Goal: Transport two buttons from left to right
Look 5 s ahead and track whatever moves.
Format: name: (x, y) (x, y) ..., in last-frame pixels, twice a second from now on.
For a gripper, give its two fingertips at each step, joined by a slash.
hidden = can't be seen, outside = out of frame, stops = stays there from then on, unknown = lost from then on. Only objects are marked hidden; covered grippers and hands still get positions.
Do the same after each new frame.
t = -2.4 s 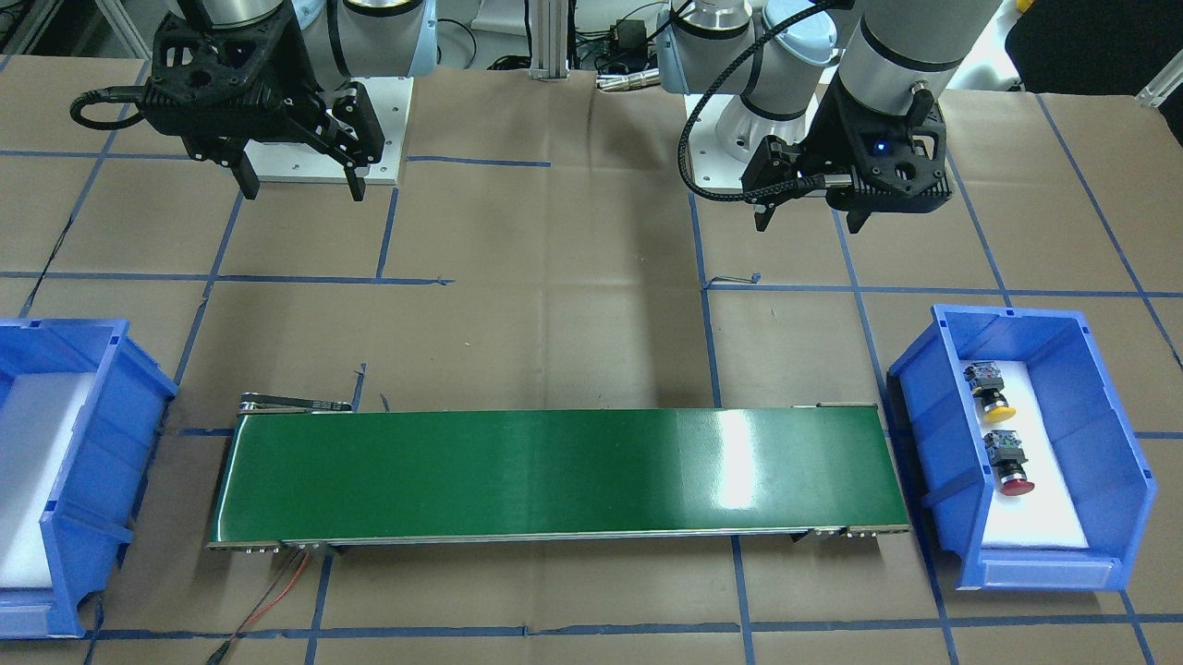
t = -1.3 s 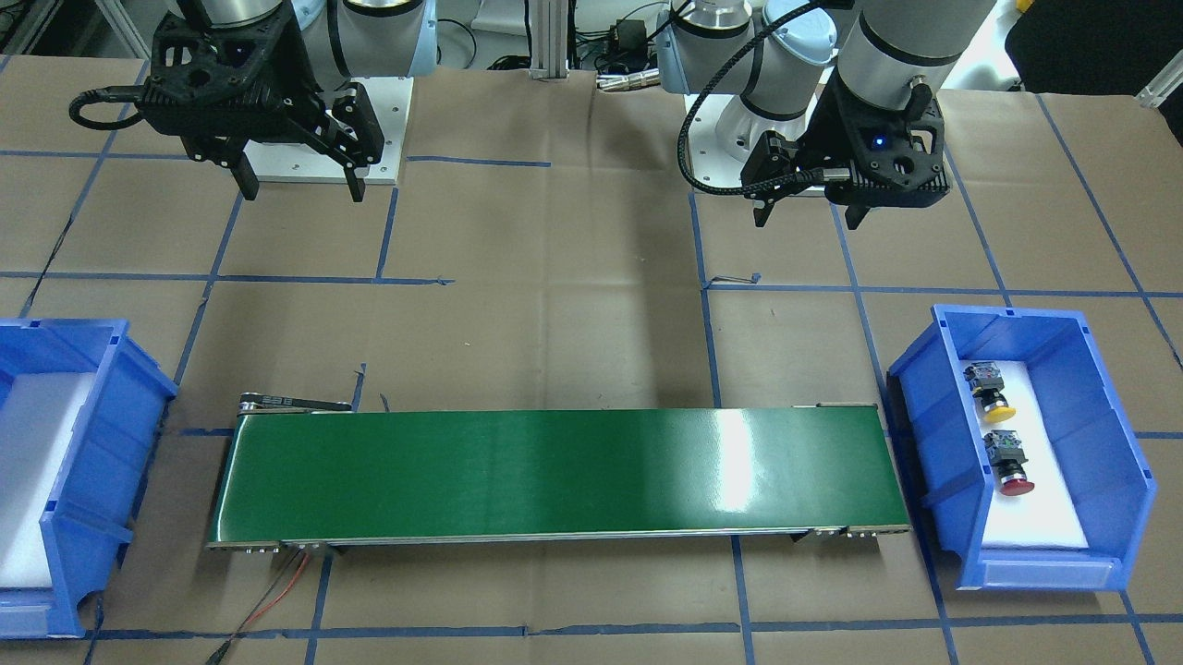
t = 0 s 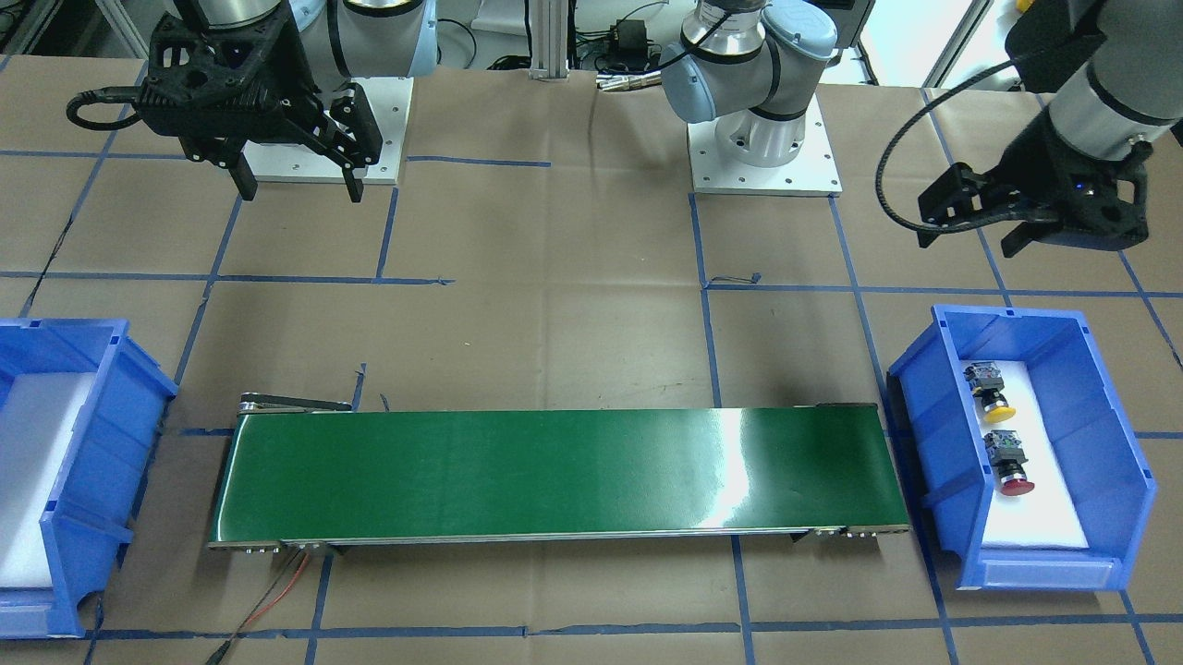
yellow push button: (989, 392) (989, 392) (989, 392) (989, 392) (989, 392) (989, 392) (1002, 392) (1044, 385) (1080, 361) (1006, 368) (907, 382)
robot's left gripper: (996, 251)/(919, 242) (1083, 284)/(1013, 278) (1095, 334)/(1026, 331) (1059, 376)/(995, 375) (1020, 387)/(959, 387) (1011, 390)/(953, 390) (997, 395)/(970, 395) (1045, 389)/(1016, 389) (1093, 357)/(1060, 355) (1014, 374)/(979, 370) (900, 380)/(865, 377)

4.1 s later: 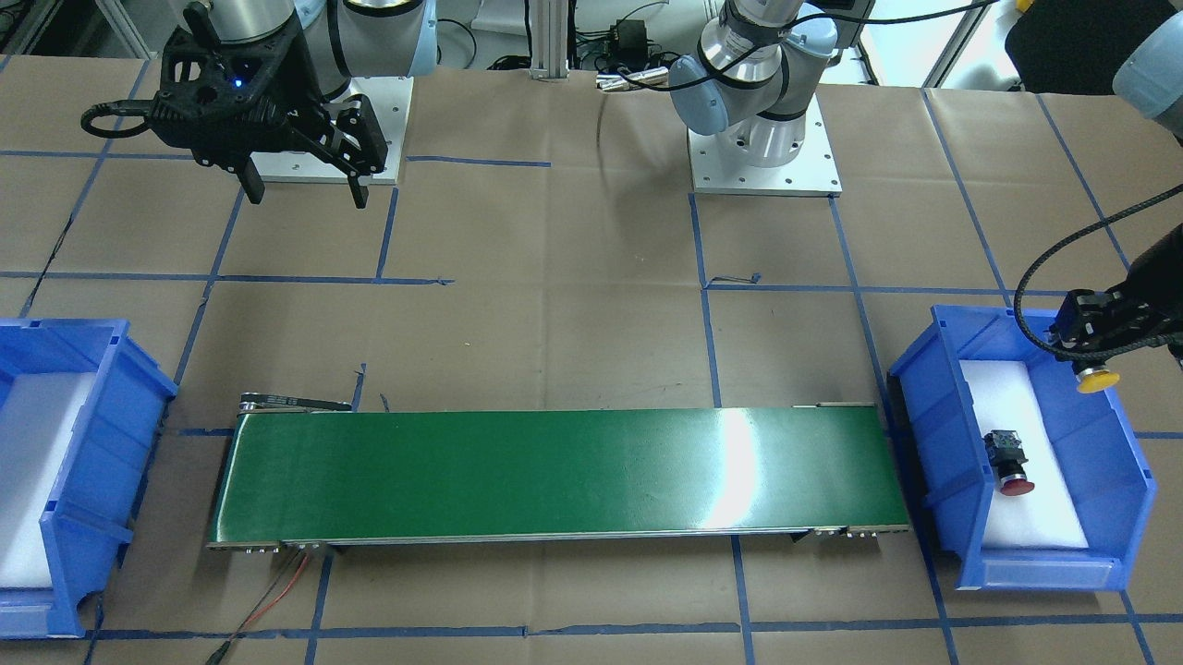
yellow push button: (1087, 357) (987, 370) (887, 384) (843, 415) (818, 449) (800, 448) (782, 446) (765, 445) (748, 447) (730, 447) (712, 447)
robot's left gripper: (1087, 359)/(1054, 356) (989, 376)/(954, 373) (885, 381)/(850, 378) (841, 420)/(809, 418) (828, 443)/(797, 441) (823, 444)/(788, 442) (878, 444)/(800, 440) (926, 396)/(839, 391) (999, 383)/(913, 381) (1092, 374)/(1010, 367) (1117, 382)/(1041, 373)

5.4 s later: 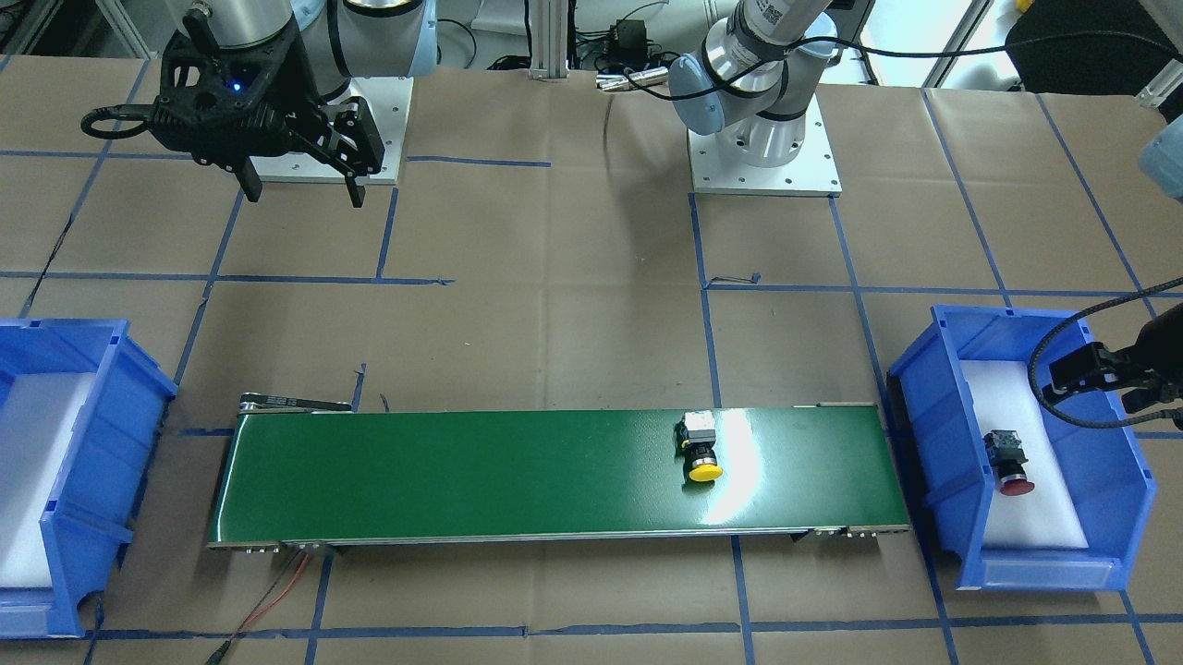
yellow push button: (699, 447) (683, 448) (667, 448) (650, 449) (635, 449) (620, 449) (605, 449) (589, 449) (573, 449) (557, 450) (541, 451)
red push button: (1009, 462) (1009, 462) (1009, 462) (1009, 462) (1027, 455) (1048, 448) (1056, 436) (1041, 416) (1021, 397) (940, 401) (882, 409)
robot's left gripper: (1121, 406)/(1048, 398) (1098, 428)/(1026, 423) (1054, 439)/(987, 438) (1043, 456)/(979, 456) (1035, 459)/(985, 460) (1037, 460)/(1007, 460) (1093, 423)/(1059, 423) (1127, 375)/(1091, 374) (1031, 388)/(993, 387) (930, 384)/(892, 385) (890, 389)/(855, 392)

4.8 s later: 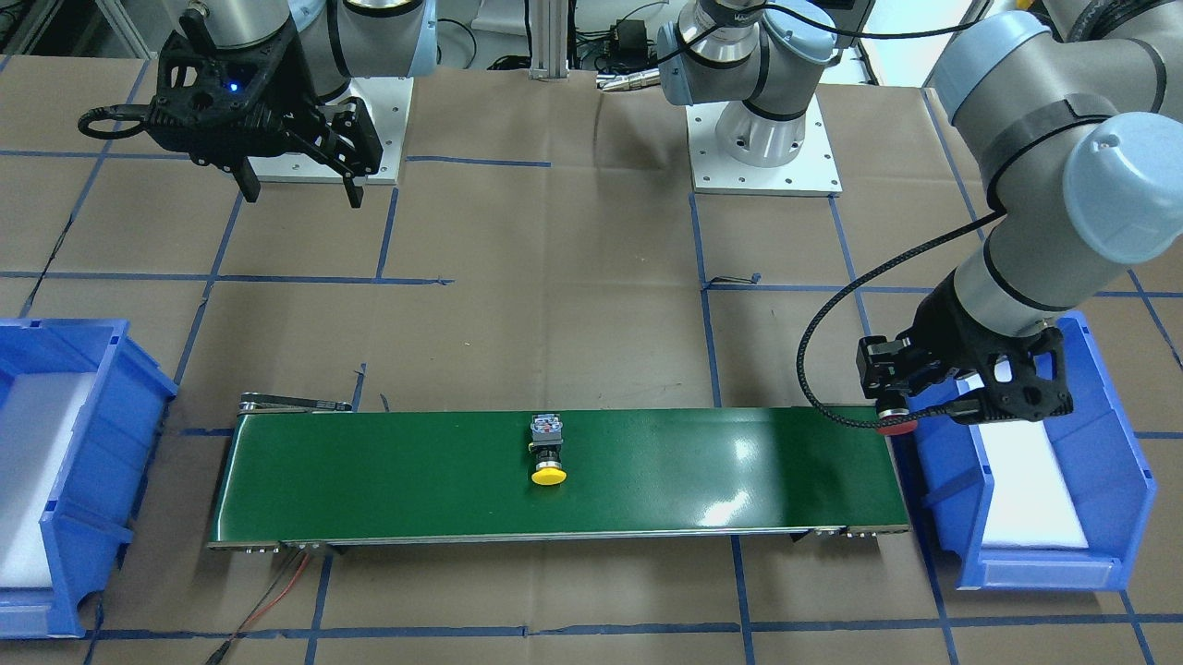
yellow push button: (547, 451) (531, 451) (515, 451) (499, 451) (484, 451) (469, 451) (454, 451) (437, 451) (421, 451) (406, 452) (392, 454)
red push button: (891, 403) (869, 418) (847, 434) (825, 449) (813, 451) (803, 452) (792, 453) (777, 453) (761, 453) (746, 453) (730, 453)
robot's left gripper: (904, 387)/(868, 390) (871, 404)/(838, 407) (851, 427)/(820, 430) (838, 439)/(807, 443) (834, 441)/(803, 444) (861, 437)/(795, 444) (887, 412)/(811, 419) (874, 328)/(796, 331) (852, 251)/(771, 253) (824, 247)/(742, 248) (832, 243)/(750, 244)
robot's right gripper: (354, 201)/(260, 196) (353, 201)/(259, 196) (354, 204)/(259, 198) (359, 232)/(267, 226) (362, 313)/(269, 308) (364, 368)/(273, 363) (368, 386)/(278, 381) (379, 408)/(294, 402) (386, 429)/(304, 423) (394, 443)/(314, 437) (398, 447)/(320, 441)

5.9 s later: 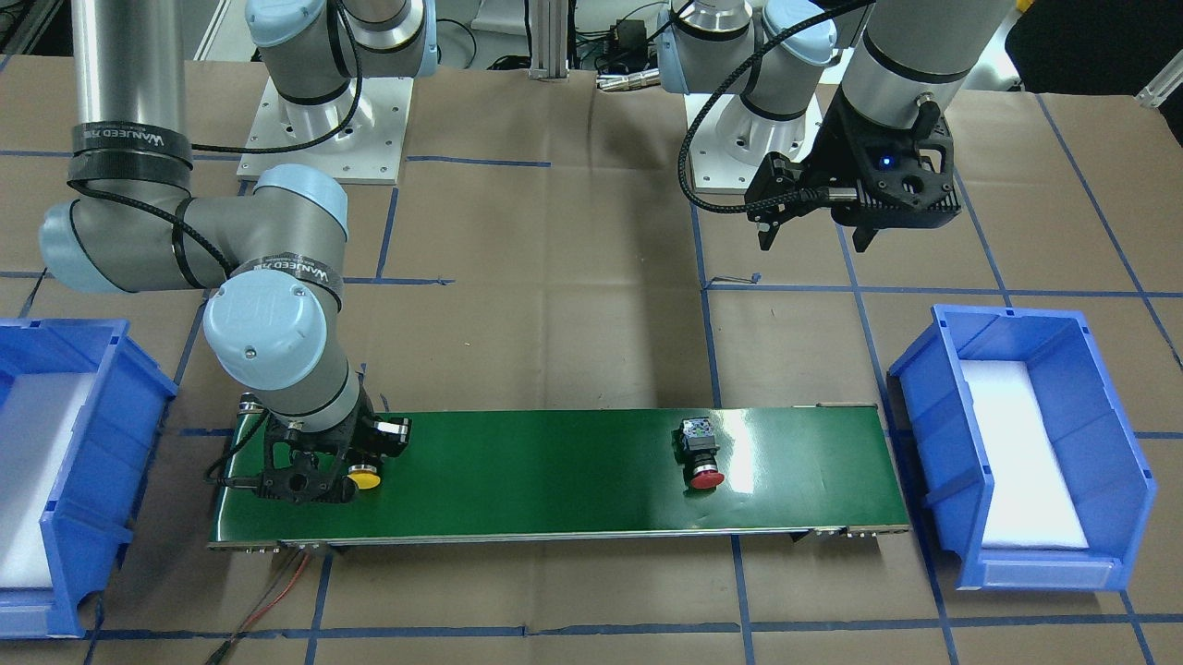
yellow push button: (366, 456) hidden hidden hidden (10, 434) (42, 423) (63, 416) stops
red push button: (701, 454) (685, 454) (669, 454) (652, 454) (636, 454) (619, 454) (602, 455) (585, 455) (567, 456) (550, 456) (532, 457)
robot's right gripper: (380, 455)/(344, 452) (291, 460)/(253, 458) (3, 457)/outside outside (37, 434)/(1, 434) (77, 419)/(44, 419) (84, 419)/(31, 418) (34, 423)/outside outside (77, 370)/outside (88, 288)/outside

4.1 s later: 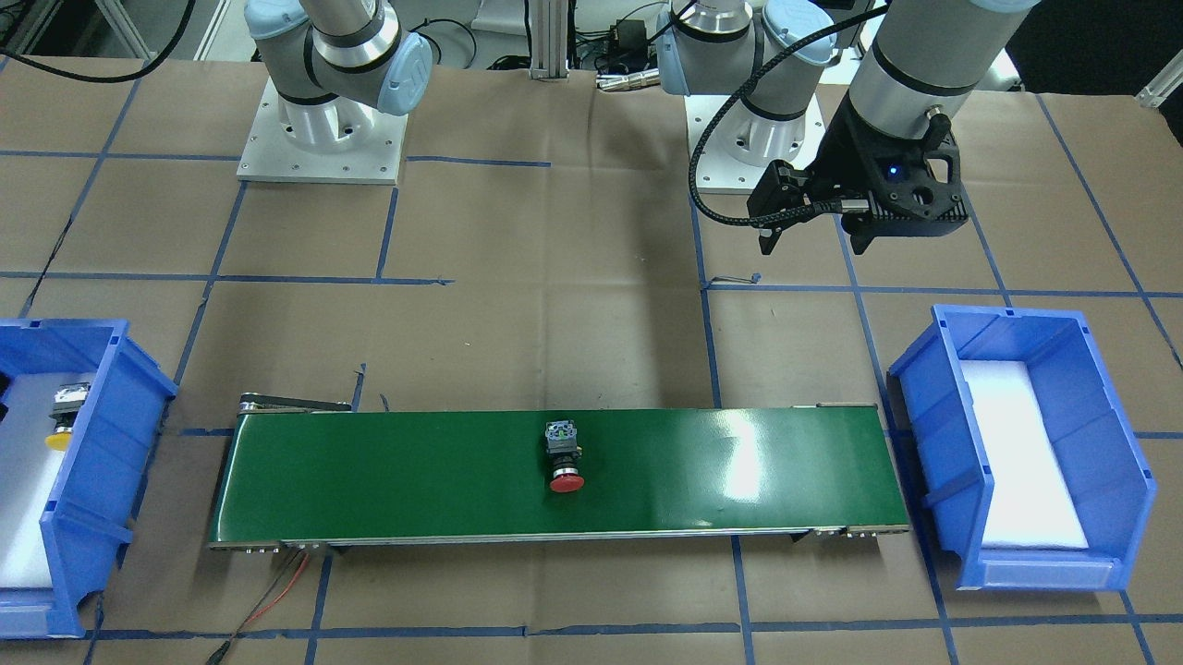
red push button: (564, 456) (547, 456) (529, 457) (510, 458) (492, 458) (474, 458) (457, 458) (437, 458) (418, 458) (398, 459) (386, 460)
robot's right gripper: outside (89, 352)/outside (86, 276)/outside (86, 251)/outside (134, 259)/(17, 247) (230, 306)/(127, 296) (275, 331)/(177, 322) (301, 382)/(210, 375) (335, 412)/(250, 406) (393, 441)/(311, 437) (405, 458)/(328, 454)

